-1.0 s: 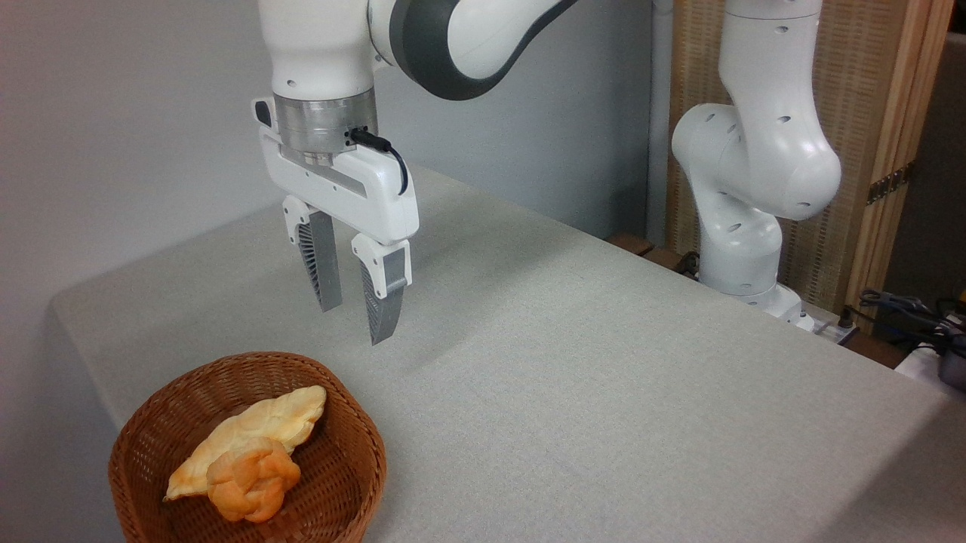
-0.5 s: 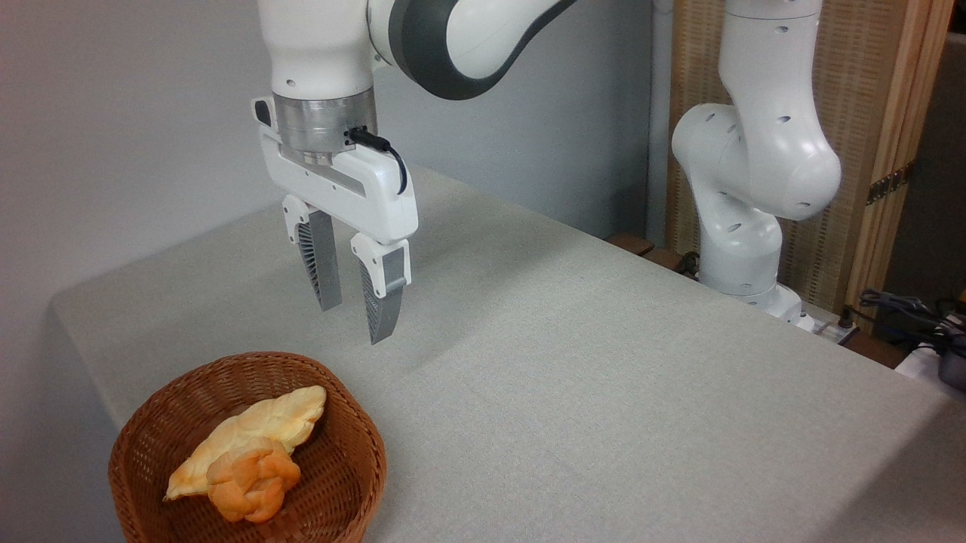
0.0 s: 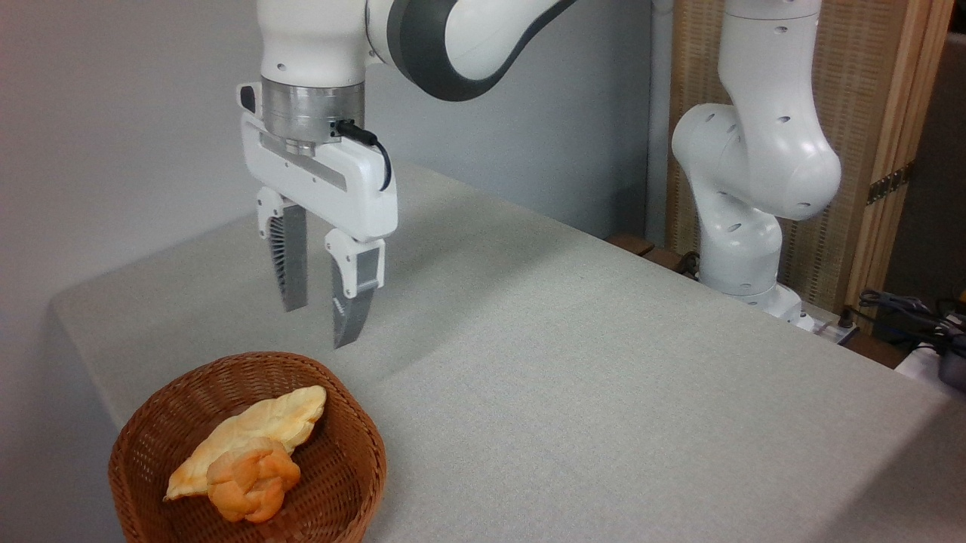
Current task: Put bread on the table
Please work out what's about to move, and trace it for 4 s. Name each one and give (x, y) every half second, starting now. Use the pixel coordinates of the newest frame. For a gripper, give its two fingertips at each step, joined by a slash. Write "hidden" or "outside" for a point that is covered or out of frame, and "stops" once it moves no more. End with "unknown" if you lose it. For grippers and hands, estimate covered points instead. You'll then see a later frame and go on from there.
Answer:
round orange bread roll: (252, 480) (252, 480) (252, 480) (252, 479) (251, 478) (246, 457) (283, 420) (386, 382) (456, 364)
robot gripper: (294, 308)/(344, 344) (268, 360)/(317, 401) (242, 413)/(290, 459) (228, 446)/(270, 491) (231, 447)/(264, 485) (227, 426)/(254, 459) (263, 392)/(288, 421) (365, 361)/(390, 384) (403, 350)/(440, 378)

